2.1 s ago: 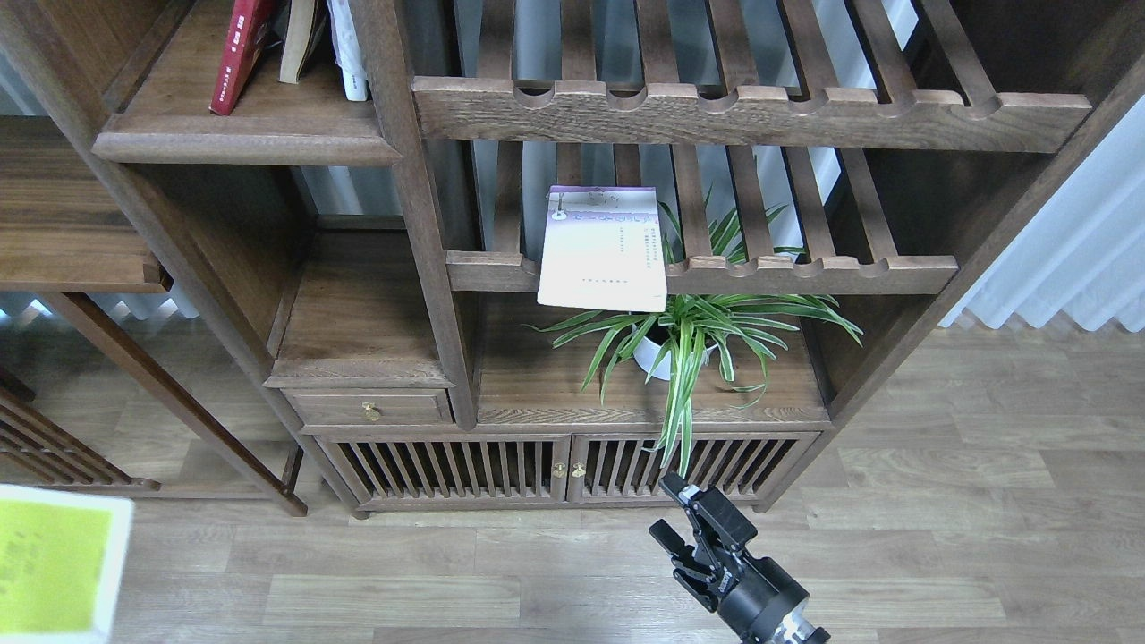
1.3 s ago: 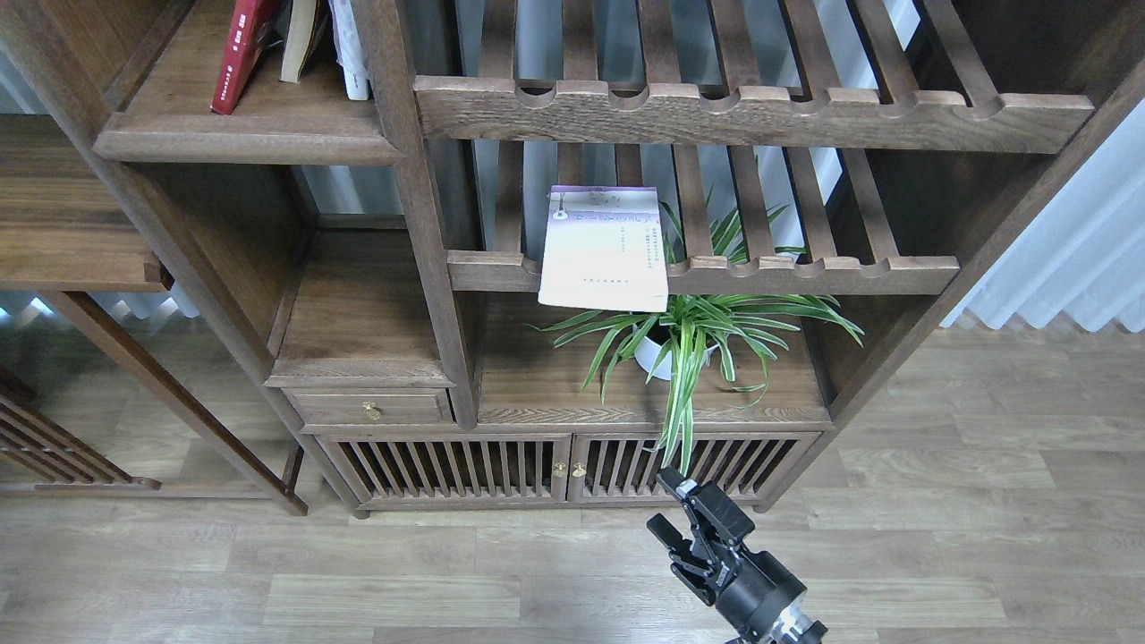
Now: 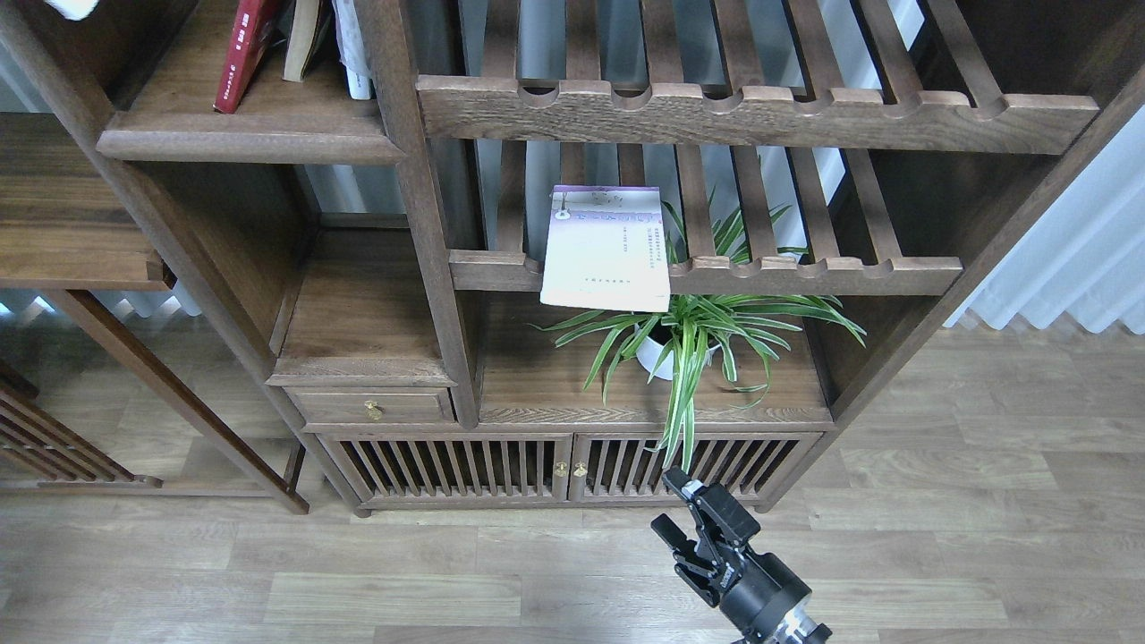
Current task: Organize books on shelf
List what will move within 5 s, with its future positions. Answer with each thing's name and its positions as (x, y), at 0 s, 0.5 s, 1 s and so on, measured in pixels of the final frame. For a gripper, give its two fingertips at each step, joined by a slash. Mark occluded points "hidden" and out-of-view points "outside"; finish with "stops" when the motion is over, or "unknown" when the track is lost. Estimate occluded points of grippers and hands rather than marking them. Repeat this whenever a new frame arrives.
green and white book: (70, 4) hidden hidden (249, 4) (261, 4) hidden (270, 11) (256, 16) (247, 20) (197, 46) (193, 48)
red book: (245, 46) (245, 46) (247, 46) (262, 46) (279, 46) (294, 46) (300, 46) (294, 48) stops
beige book: (302, 34) (302, 34) (304, 34) (317, 34) (329, 32) (338, 32) (335, 32) (328, 34) stops

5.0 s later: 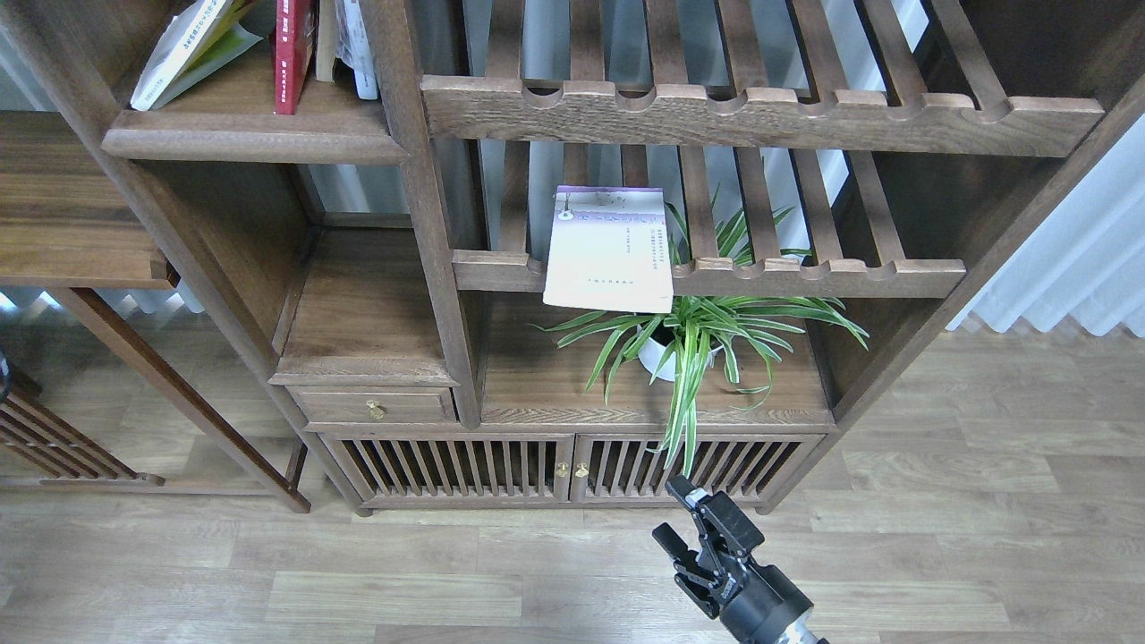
white and lilac book: (607, 249) (607, 249) (607, 249) (607, 249) (607, 249) (607, 249) (607, 249) (603, 248) (598, 267) (590, 352) (567, 440)
robot's left gripper: outside outside (159, 203)/(219, 292) (199, 363)/(244, 438) (209, 374)/(254, 447) (199, 379)/(245, 450) (194, 375)/(241, 446) (166, 357)/(219, 427) (192, 365)/(250, 430) (289, 413)/(355, 455) (304, 409)/(375, 425)
robot's right gripper: (690, 484)/(633, 521) (683, 458)/(625, 496) (636, 424)/(577, 465) (595, 362)/(536, 407) (599, 323)/(542, 369) (628, 283)/(572, 324) (625, 278)/(583, 306) (610, 275)/(598, 282) (578, 268)/(572, 272) (607, 412)/(600, 416) (567, 482)/(560, 489)

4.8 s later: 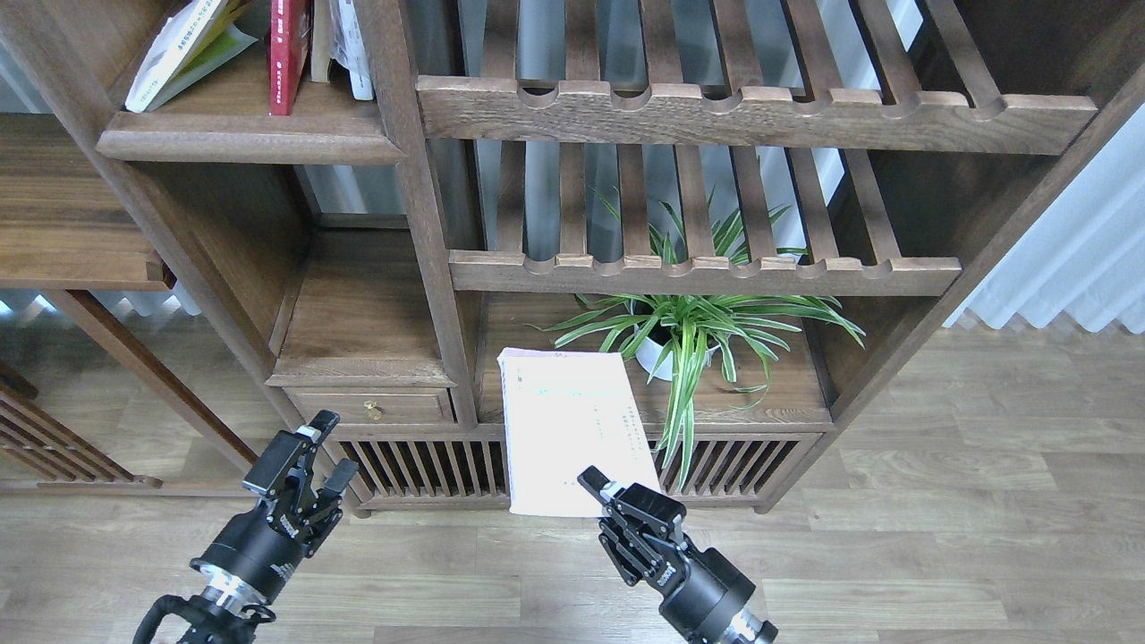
white and lilac book: (576, 435) (550, 449) (524, 464) (498, 482) (481, 490) (471, 498) (459, 509) (457, 521) (434, 508) (293, 471) (147, 322)
robot's left gripper: (331, 420)/(397, 447) (283, 416)/(355, 427) (271, 448)/(330, 495) (265, 447)/(320, 503) (305, 457)/(354, 519) (372, 472)/(412, 529) (439, 473)/(456, 494) (455, 500)/(455, 500) (425, 478)/(425, 478) (316, 457)/(316, 457) (96, 180)/(96, 180)
robot's right gripper: (577, 476)/(570, 482) (549, 516)/(542, 525) (532, 507)/(525, 517) (512, 523)/(505, 535) (501, 521)/(493, 534) (493, 533)/(486, 547) (484, 543)/(477, 557) (481, 549)/(471, 568) (554, 487)/(513, 564) (594, 458)/(547, 520) (591, 467)/(544, 528)

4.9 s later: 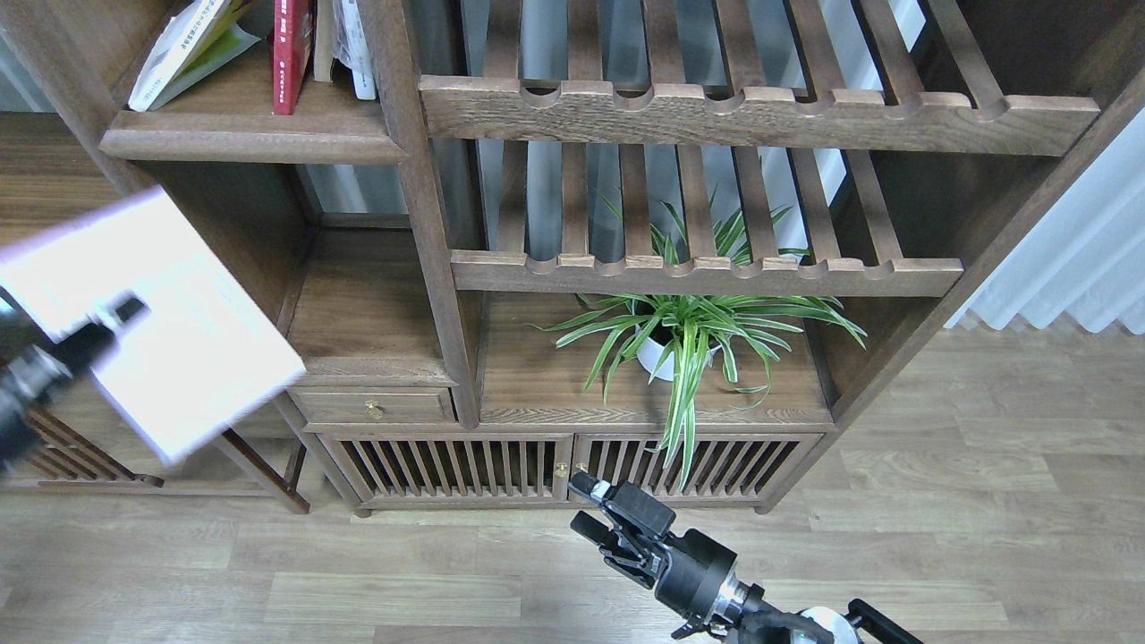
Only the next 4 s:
white and lilac book: (147, 322) hidden hidden hidden hidden hidden hidden hidden (159, 29)
robot's left gripper: (149, 293)/(149, 293) outside outside outside outside outside outside outside outside
robot's right gripper: (594, 465)/(547, 526) (591, 471)/(544, 532) (579, 471)/(532, 533) (574, 471)/(528, 534) (568, 470)/(520, 533) stops

